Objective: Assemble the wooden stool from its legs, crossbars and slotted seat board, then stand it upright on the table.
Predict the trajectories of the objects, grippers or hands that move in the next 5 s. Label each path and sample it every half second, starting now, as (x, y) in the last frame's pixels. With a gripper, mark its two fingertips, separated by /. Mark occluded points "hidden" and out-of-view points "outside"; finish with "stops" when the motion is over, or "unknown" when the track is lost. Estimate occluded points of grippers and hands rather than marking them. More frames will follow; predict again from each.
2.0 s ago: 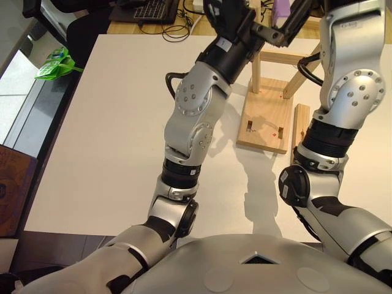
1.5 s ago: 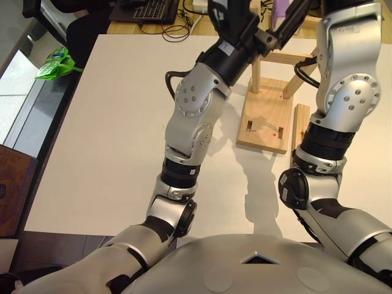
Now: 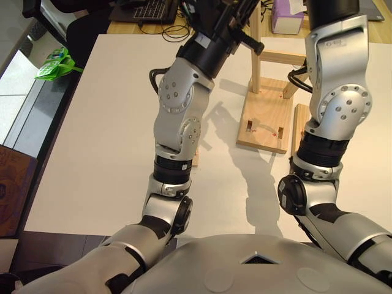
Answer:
short wooden crossbar with black tape: hidden hidden hidden (209, 52) (211, 46) (190, 62) (174, 97) (182, 97) (194, 97) (192, 95) (192, 95)
slotted wooden leg: (190, 129) (190, 129) (190, 129) (190, 129) (190, 129) (190, 129) (189, 127) (192, 121) (197, 121) stops
left gripper: (260, 0)/(268, 0) (199, 0)/(204, 0) (175, 17)/(180, 21) (204, 39)/(210, 48) (208, 29)/(218, 34) (185, 48)/(195, 50) (168, 87)/(175, 87) (175, 86)/(183, 85) (189, 87)/(197, 86) (184, 80)/(200, 82) (179, 16)/(210, 16)
right gripper: outside outside (263, 63)/(293, 48) (234, 55)/(271, 10) (227, 60)/(262, 21) (239, 67)/(276, 33) (249, 78)/(286, 47) (243, 82)/(279, 51) (243, 81)/(278, 51) (242, 79)/(278, 50) (240, 78)/(276, 52)

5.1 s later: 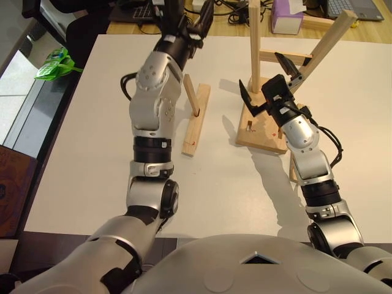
short wooden crossbar with black tape: (192, 95) (197, 96) (198, 95) (198, 95) (199, 95) (200, 95) (203, 95) (204, 95) (204, 95) (214, 88) (221, 73)
slotted wooden leg: (197, 120) (197, 121) (197, 120) (197, 119) (197, 119) (198, 119) (203, 119) (205, 119) (205, 119) (213, 113) (210, 99)
left gripper: (178, 0)/(212, 0) (188, 31)/(225, 35) outside (173, 38)/(210, 43) (165, 81)/(192, 88) (163, 124)/(180, 133) (195, 128)/(211, 139) (213, 126)/(228, 139) (214, 123)/(228, 138) (209, 118)/(224, 132) (201, 109)/(217, 123)
right gripper: (239, 78)/(275, 52) (239, 80)/(275, 55) (240, 81)/(275, 56) (240, 82)/(275, 57) (253, 73)/(293, 46) (260, 69)/(304, 40) (230, 90)/(263, 68) (211, 100)/(238, 81) (202, 100)/(221, 87) (210, 91)/(220, 86) (218, 73)/(226, 73)

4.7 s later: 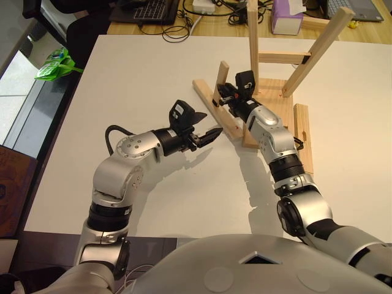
short wooden crossbar with black tape: (221, 83) (222, 66) (202, 64) (207, 55) (211, 45) (218, 47) (226, 52) (225, 45) (223, 35) (225, 46) (237, 73)
slotted wooden leg: (217, 110) (206, 92) (191, 96) (191, 85) (192, 73) (190, 67) (188, 63) (186, 57) (183, 51) (188, 48) (203, 60)
slotted seat board with two legs and crossbar: (277, 91) (279, 91) (279, 91) (279, 91) (279, 91) (279, 91) (279, 91) (274, 91) (269, 91) stops
left gripper: (207, 115)/(223, 129) (197, 106)/(213, 119) (159, 63)/(168, 54) (164, 56)/(173, 46) (169, 49)/(178, 39) (170, 43)/(180, 34) (169, 39)/(181, 30) (168, 29)/(179, 19) (167, 17)/(177, 5) (174, 19)/(186, 10) (191, 37)/(206, 33)
right gripper: (217, 85)/(224, 83) (219, 66)/(227, 66) (197, 67)/(206, 64) (195, 72)/(207, 64) (193, 76)/(207, 65) (240, 99)/(257, 85) (300, 127)/(320, 111) (295, 126)/(309, 115) (272, 118)/(279, 113) (267, 111)/(270, 109) (283, 135)/(286, 133)

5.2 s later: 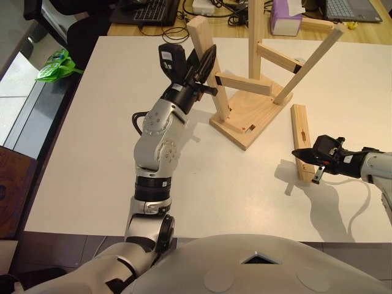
short wooden crossbar with black tape: (243, 84) (245, 84) (246, 85) (249, 86) (254, 91) (257, 102) (255, 104) (256, 105) (272, 110) (280, 111) (280, 111)
slotted wooden leg: (209, 68) (211, 67) (213, 67) (216, 67) (222, 72) (225, 82) (222, 85) (222, 88) (236, 96) (244, 101) (244, 101)
left gripper: (199, 47)/(216, 44) (201, 46)/(218, 44) (203, 45)/(220, 43) (208, 45)/(224, 44) (213, 56)/(230, 55) (217, 79)/(234, 81) (134, 45)/(164, 43) (83, 27)/(121, 24) (209, 113)/(229, 122) (196, 123)/(220, 132) (190, 122)/(217, 130)
right gripper: (292, 153)/(295, 150) (290, 150)/(293, 147) (288, 147)/(291, 145) (287, 145)/(290, 143) (287, 144)/(290, 142) (288, 141)/(291, 140) (289, 146)/(292, 145) (289, 153)/(292, 152) (292, 156)/(296, 153) (305, 140)/(313, 135) (295, 143)/(315, 138)

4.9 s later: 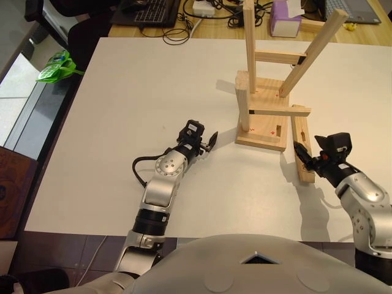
slotted wooden leg: (304, 143) (306, 144) (315, 137) (341, 104) (368, 28) (335, 7) (319, 9) (322, 7) (299, 16) (270, 27) (280, 33)
left gripper: (191, 123)/(218, 131) (186, 117)/(213, 125) (120, 90)/(152, 89) (72, 71)/(108, 62) outside (263, 0)/(288, 0) outside outside outside (295, 15)/(296, 36) (302, 29)/(306, 49)
right gripper: (294, 142)/(314, 136) (299, 149)/(319, 147) (307, 147)/(326, 147) (331, 118)/(349, 120) (350, 35)/(371, 36) (307, 0)/(333, 0) (284, 0)/(313, 0) (286, 0)/(315, 0) (309, 3)/(343, 0) (327, 9)/(365, 0) (298, 12)/(326, 0)

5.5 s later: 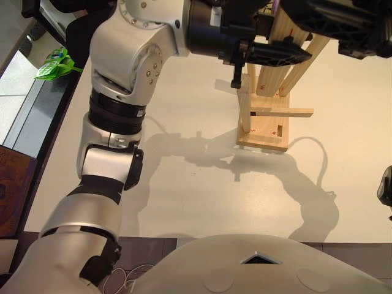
short wooden crossbar with black tape: (282, 112) (282, 112) (282, 112) (282, 112) (285, 112) (290, 112) (294, 112) (299, 110) (307, 106) (312, 103) (309, 104)
slotted wooden leg: (245, 103) (245, 103) (245, 103) (245, 103) (248, 104) (256, 105) (260, 107) (266, 108) (276, 105) (282, 104) (277, 107)
slotted wooden leg: (286, 38) (304, 19) (347, 21) (376, 65) (355, 87) (344, 92) (340, 91) (342, 91) (345, 93) (348, 89) (345, 87)
slotted seat board with two legs and crossbar: (274, 90) (274, 90) (274, 90) (274, 90) (275, 90) (276, 90) (277, 90) (278, 89) stops
left gripper: (304, 38)/(312, 56) outside outside (191, 114)/(212, 123) (233, 135)/(248, 147) (245, 132)/(261, 144) (239, 124)/(256, 135) (229, 119)/(248, 128) (224, 116)/(245, 124) (226, 105)/(246, 114) (229, 89)/(247, 99)
right gripper: (282, 3)/(297, 0) outside outside outside (386, 65)/(391, 70) (365, 71)/(376, 76) (350, 72)/(363, 78) (349, 73)/(364, 80) (352, 78)/(368, 85) (354, 74)/(370, 81) (349, 72)/(366, 78)

